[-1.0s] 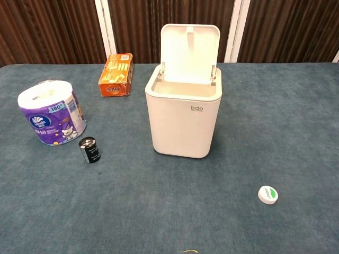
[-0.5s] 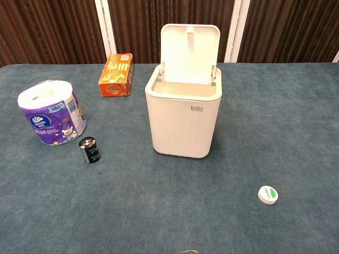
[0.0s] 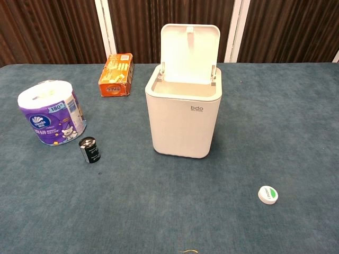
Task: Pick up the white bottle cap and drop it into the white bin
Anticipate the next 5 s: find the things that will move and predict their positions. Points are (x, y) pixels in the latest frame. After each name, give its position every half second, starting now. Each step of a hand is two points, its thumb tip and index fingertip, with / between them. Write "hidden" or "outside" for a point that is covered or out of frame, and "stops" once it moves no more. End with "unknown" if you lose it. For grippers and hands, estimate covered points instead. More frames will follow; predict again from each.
white bottle cap: (268, 195) (268, 195) (268, 195) (268, 195) (268, 195) (272, 193) (283, 124) (236, 56) (198, 66) hidden hidden
robot hand: outside (325, 180)/(303, 149) (298, 198)/(272, 167) (281, 204)/(262, 181) (275, 206)/(256, 185) (276, 203)/(265, 187) (286, 137)/(278, 113) (237, 68)/(231, 45) (202, 77)/(193, 51) (217, 78)/(194, 27) outside

